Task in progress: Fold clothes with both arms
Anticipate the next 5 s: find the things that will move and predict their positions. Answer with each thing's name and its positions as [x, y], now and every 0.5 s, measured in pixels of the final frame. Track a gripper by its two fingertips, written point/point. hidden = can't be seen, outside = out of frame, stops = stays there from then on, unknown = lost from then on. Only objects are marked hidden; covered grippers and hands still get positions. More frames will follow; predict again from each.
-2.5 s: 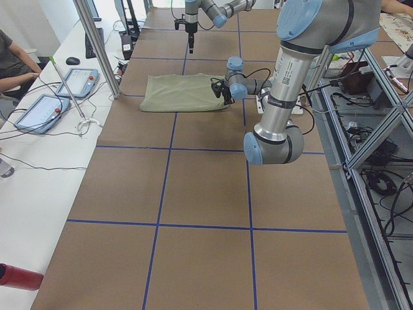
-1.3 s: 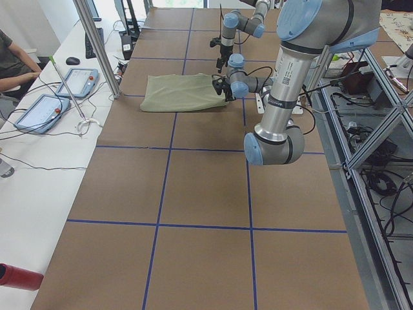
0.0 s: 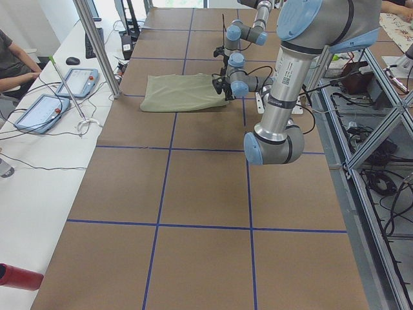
olive green shirt: [184, 93] [184, 93] [184, 93] [184, 93] [185, 93] [185, 93] [191, 92] [204, 92] [205, 93] [205, 94] [200, 95]
robot's left gripper: [227, 100]/[226, 100] [227, 100]/[226, 100] [227, 100]/[226, 100] [227, 100]/[226, 100] [227, 100]/[226, 100] [227, 100]/[226, 99] [230, 94]/[229, 94] [246, 88]/[246, 88] [252, 86]/[252, 86] [236, 86]/[236, 85] [216, 89]/[216, 88]
robot's right gripper: [223, 82]/[230, 75] [222, 83]/[229, 77] [222, 84]/[228, 77] [222, 84]/[228, 78] [223, 83]/[226, 81] [224, 82]/[224, 81] [225, 78]/[225, 78] [239, 72]/[239, 72] [244, 69]/[244, 69] [228, 70]/[228, 70] [206, 68]/[206, 68]

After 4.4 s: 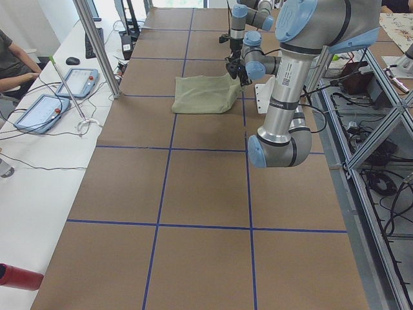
olive green shirt: [206, 94] [201, 94] [198, 95] stops
robot's left gripper: [241, 86]/[240, 86] [222, 87]/[221, 87] [204, 92]/[203, 92] [194, 94]/[194, 93] [179, 99]/[178, 97] [164, 111]/[159, 99] [152, 119]/[149, 105] [132, 146]/[136, 131] [133, 180]/[144, 164] [148, 215]/[161, 196] [157, 228]/[167, 207]
robot's right gripper: [233, 71]/[234, 71] [211, 68]/[212, 68] [195, 72]/[196, 72] [188, 74]/[188, 74] [181, 78]/[183, 77] [170, 74]/[178, 72] [165, 62]/[173, 58] [163, 36]/[168, 30] [177, 12]/[178, 7] [197, 5]/outside [201, 5]/outside

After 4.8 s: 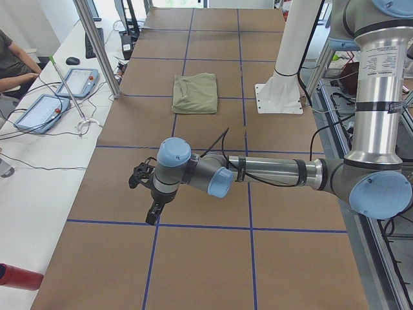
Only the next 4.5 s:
robot's left gripper: [152, 223]/[164, 202] [171, 231]/[178, 209] [178, 218]/[183, 195] [175, 221]/[181, 199] stops
robot's right gripper: [200, 4]/outside [204, 6]/[204, 2] [206, 7]/[206, 3] [206, 5]/[206, 1] [206, 4]/[206, 0] [208, 3]/outside [215, 5]/outside [215, 5]/[216, 0] [214, 4]/outside [213, 3]/outside

